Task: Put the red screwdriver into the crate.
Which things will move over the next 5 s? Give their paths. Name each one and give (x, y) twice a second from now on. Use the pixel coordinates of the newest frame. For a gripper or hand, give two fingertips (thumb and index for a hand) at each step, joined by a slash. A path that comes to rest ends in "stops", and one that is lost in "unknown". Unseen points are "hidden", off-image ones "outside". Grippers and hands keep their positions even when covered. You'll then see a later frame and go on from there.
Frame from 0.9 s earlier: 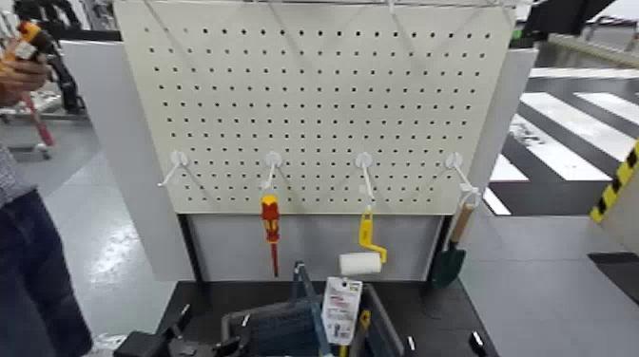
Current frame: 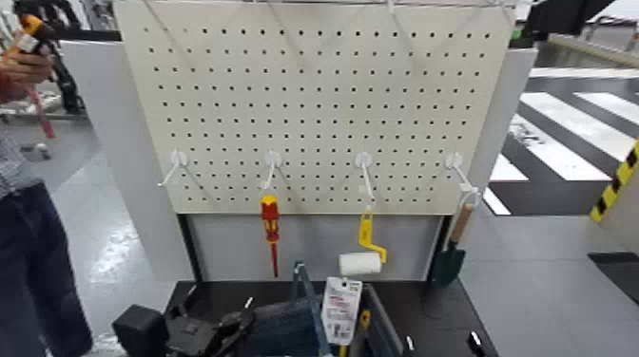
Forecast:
red and yellow screwdriver: (272, 229) (272, 229) (272, 229) (272, 229) (272, 229) (272, 229) (259, 233) (256, 236) (255, 240) (253, 251) (248, 274)
orange handheld controller with red strap: (26, 42) (19, 41) (13, 41) (10, 41) (9, 42) (9, 42) (12, 41) (20, 46) (26, 44) (26, 42) (18, 38)
hand on the left: (20, 52)/(52, 60) (12, 53)/(43, 62) (8, 53)/(37, 62) (5, 54)/(33, 62) (5, 54)/(32, 62) (5, 55)/(32, 64) (8, 53)/(36, 60) (15, 56)/(43, 64) (19, 55)/(48, 62) (20, 53)/(48, 60) (14, 51)/(42, 57)
robot's left gripper: (198, 296)/(252, 308) (211, 271)/(260, 287) (223, 245)/(268, 265) (236, 225)/(277, 248) (255, 215)/(291, 240) (273, 217)/(290, 228) (281, 216)/(282, 217) (280, 217)/(280, 217) (279, 210)/(281, 211) (276, 212)/(277, 212) (268, 235)/(269, 235)

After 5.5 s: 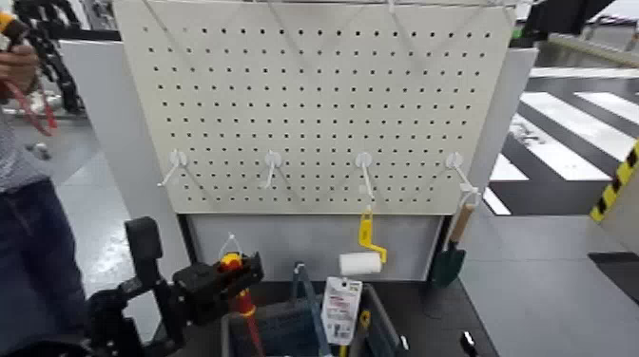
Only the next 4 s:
red and yellow screwdriver: (244, 297) (256, 319) (267, 330) (276, 336) (271, 350) stops
orange handheld controller with red strap: (10, 35) (5, 36) hidden hidden hidden hidden (10, 34) (30, 38) (46, 42)
hand on the left: (9, 49)/(35, 55) (4, 47)/(27, 53) (2, 46)/(20, 51) (1, 45)/(17, 50) (1, 44)/(16, 49) (2, 44)/(19, 49) (8, 46)/(32, 52) (25, 51)/(50, 56) (38, 55)/(64, 59)
robot's left gripper: (264, 261)/(265, 261) (276, 284)/(276, 284) (288, 298)/(289, 298) (284, 301)/(298, 305) (264, 291)/(289, 304) (234, 270)/(272, 288) (189, 281)/(242, 288) (183, 297)/(240, 306) (186, 310)/(245, 320)

